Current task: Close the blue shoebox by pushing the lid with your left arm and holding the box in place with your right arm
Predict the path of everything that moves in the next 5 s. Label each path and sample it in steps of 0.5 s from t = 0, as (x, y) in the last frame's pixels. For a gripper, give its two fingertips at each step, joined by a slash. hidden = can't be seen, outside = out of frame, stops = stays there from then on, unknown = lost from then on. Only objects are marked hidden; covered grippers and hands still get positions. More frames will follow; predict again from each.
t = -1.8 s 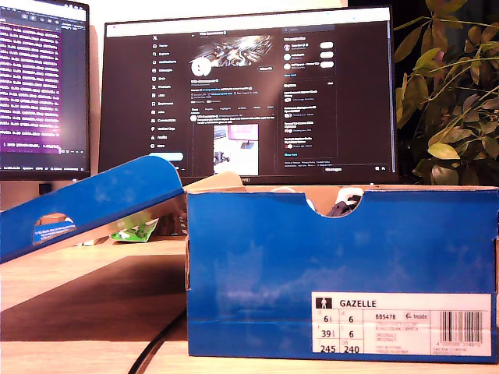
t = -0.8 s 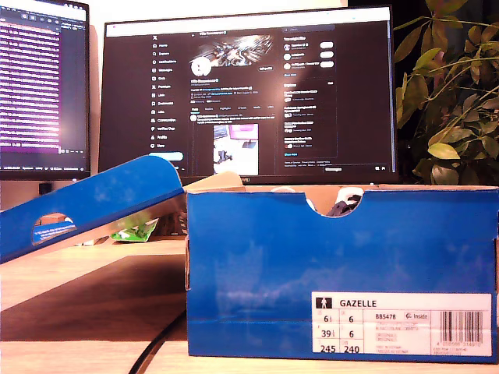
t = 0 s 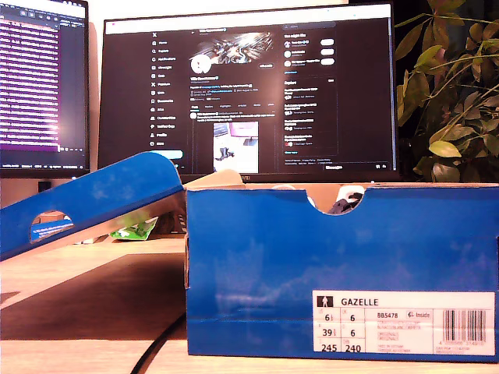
blue shoebox: (343, 271) (343, 271) (343, 271) (335, 272) (327, 273) stops
blue shoebox lid: (73, 212) (73, 212) (73, 210) (121, 147) (168, 83) (238, 71) (315, 158) (331, 190) (331, 204) stops
left gripper: outside outside outside outside (212, 48)/(51, 76) (282, 60)/(115, 40) (206, 77)/(70, 74) outside outside outside outside
right gripper: outside outside (434, 218)/(427, 207) (447, 222)/(440, 212) (460, 227)/(453, 216) (434, 119)/(432, 111) (416, 80)/(416, 75) (402, 115)/(402, 110) (388, 163)/(387, 158) (420, 126)/(418, 120) outside

